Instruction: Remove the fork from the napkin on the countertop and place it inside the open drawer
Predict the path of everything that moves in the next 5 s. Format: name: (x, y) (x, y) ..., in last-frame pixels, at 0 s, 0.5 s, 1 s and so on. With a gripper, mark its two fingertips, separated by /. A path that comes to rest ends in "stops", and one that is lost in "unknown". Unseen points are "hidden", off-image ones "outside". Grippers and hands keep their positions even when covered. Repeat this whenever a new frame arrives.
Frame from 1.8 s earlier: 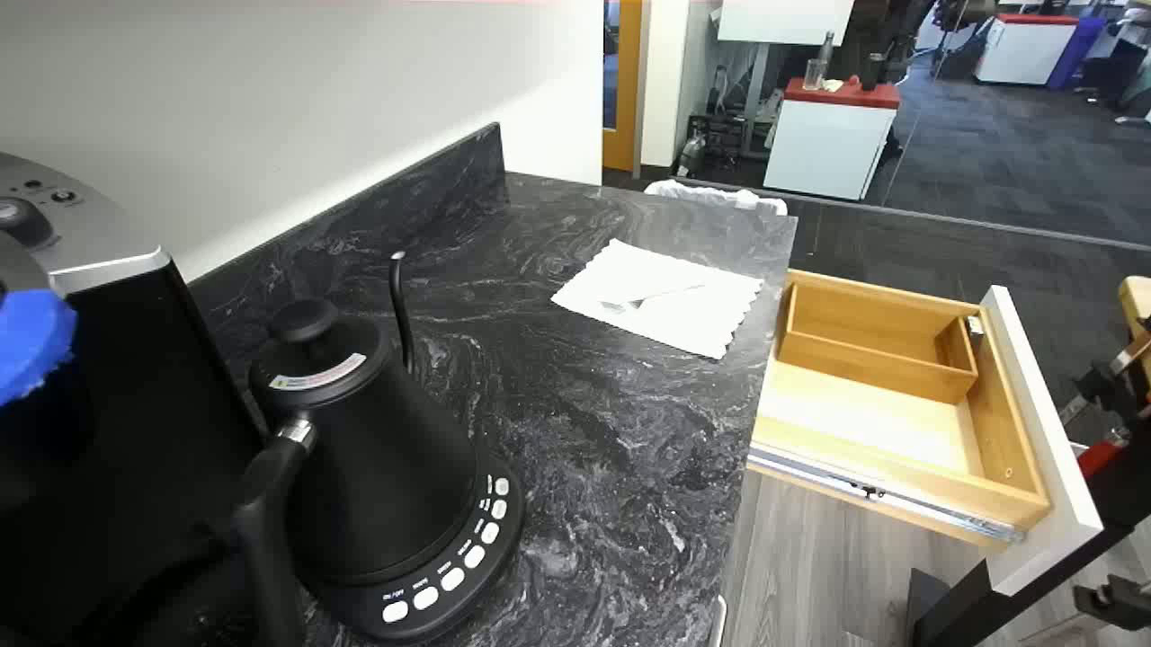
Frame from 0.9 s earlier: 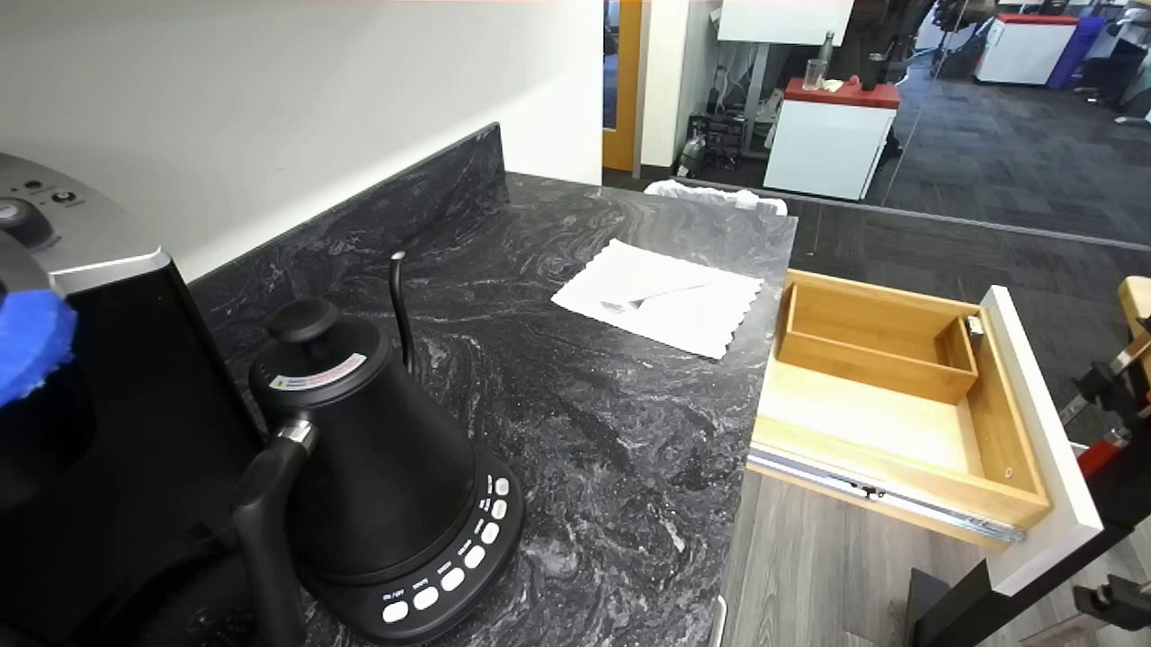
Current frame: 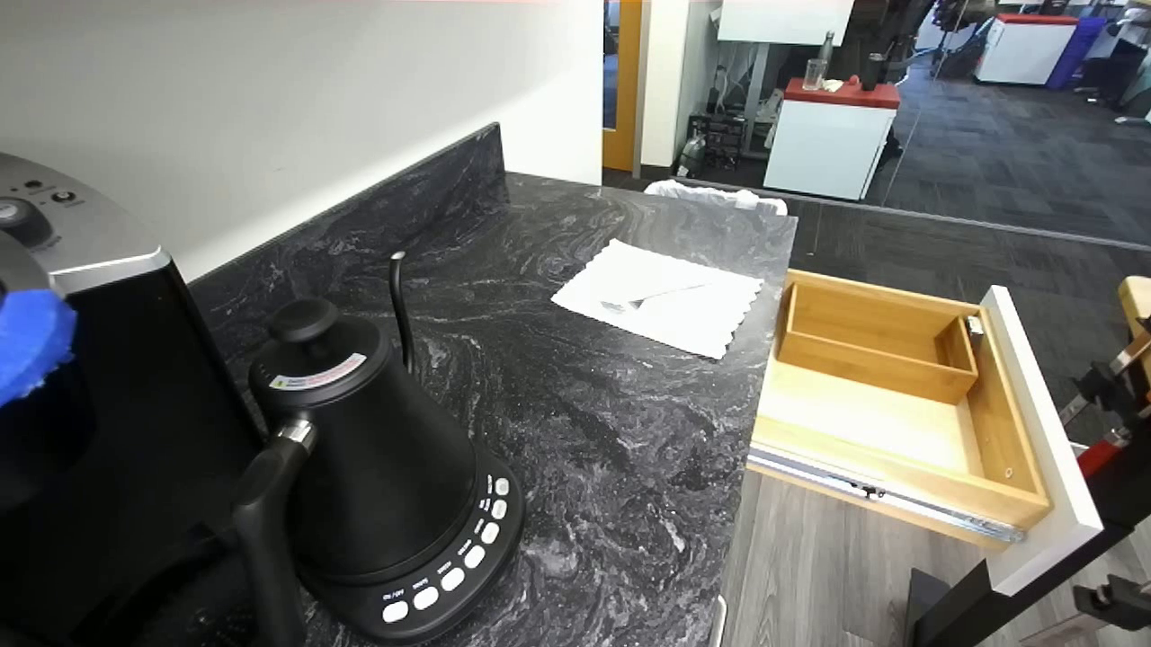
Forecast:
gripper: outside outside outside (963, 84)/(1014, 105) (888, 35)/(924, 55) (803, 73)/(823, 100) (776, 140)/(791, 171) (780, 180)/(796, 212) (780, 184)/(796, 216) (743, 210)/(756, 251) (709, 229)/(716, 269)

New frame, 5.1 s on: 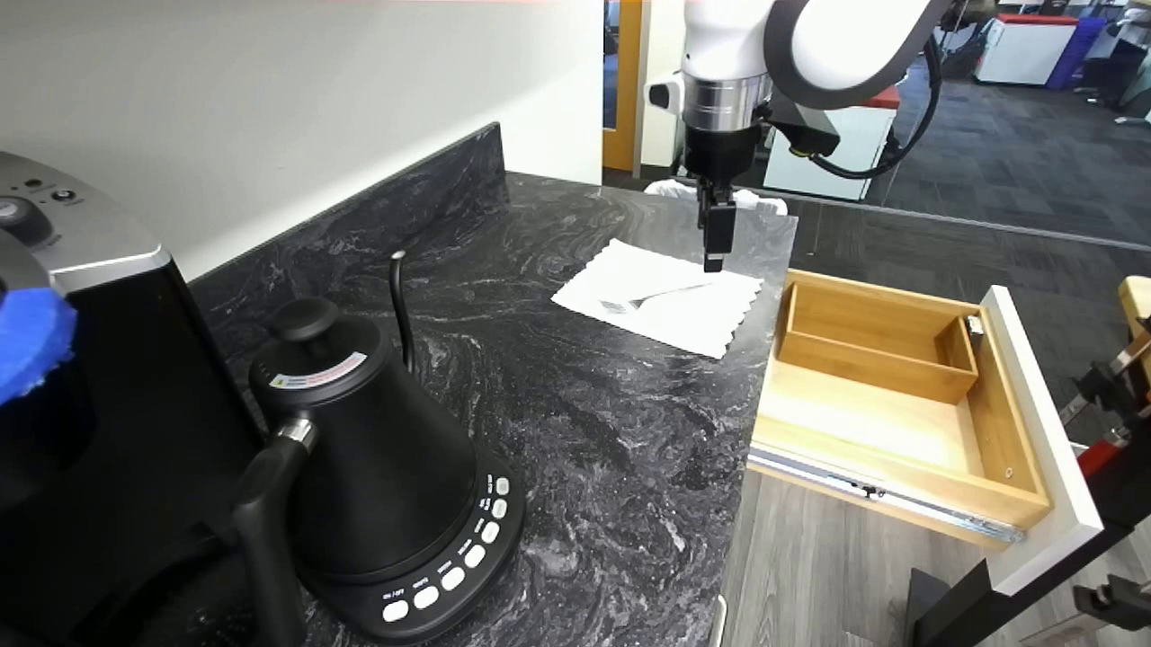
silver fork: (653, 297) (653, 297) (653, 297) (653, 297) (653, 297) (653, 297) (653, 297) (654, 293) (656, 288) (661, 279) (680, 259)
gripper: (704, 230)/(711, 270) (665, 253)/(669, 294) (640, 273)/(645, 314) (637, 266)/(644, 304) (654, 267)/(664, 303) (655, 267)/(670, 302) (656, 275)/(672, 302) (661, 287)/(668, 297) (665, 290)/(666, 292) (664, 280)/(666, 283) (682, 256)/(683, 259)

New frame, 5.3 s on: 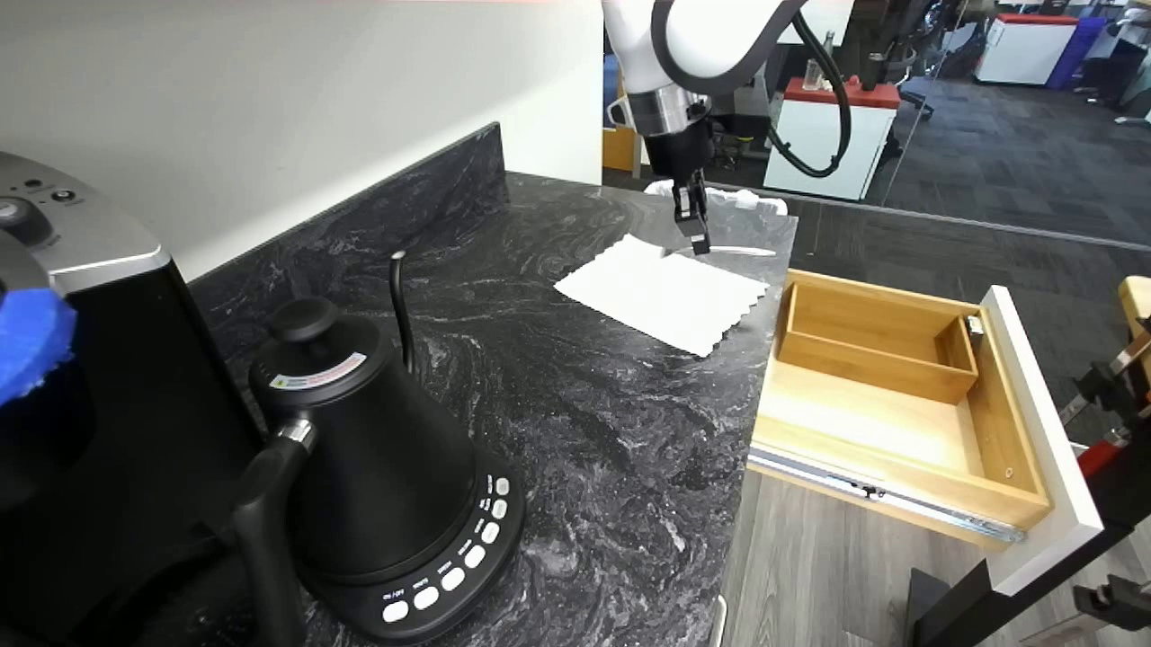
silver fork: (696, 250) (715, 236) (774, 201) (840, 167) (878, 157) (881, 167) (872, 167) (875, 185) (885, 210) (889, 234) (881, 248)
gripper: (703, 250)/(703, 252) (720, 238)/(720, 241) (778, 202)/(778, 205) (848, 160)/(848, 163) (881, 162)/(881, 165) (882, 167)/(882, 170) (876, 167)/(876, 169) (877, 187)/(876, 189) (900, 217)/(899, 219) (892, 237)/(891, 240) (883, 250)/(882, 252)

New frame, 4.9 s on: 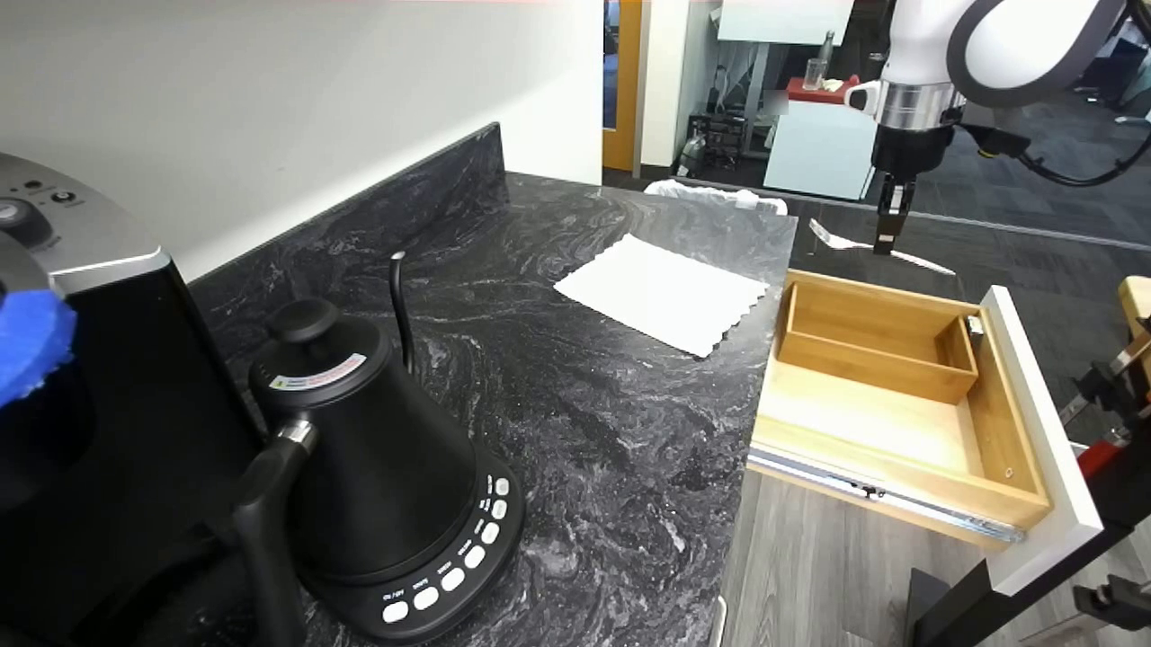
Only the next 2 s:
silver fork: (879, 248) (886, 246) (890, 248) (879, 289) (865, 337)
gripper: (882, 250)/(882, 252) (889, 246)/(889, 249) (893, 249)/(893, 251) (895, 241)/(892, 257) (901, 227)/(895, 256)

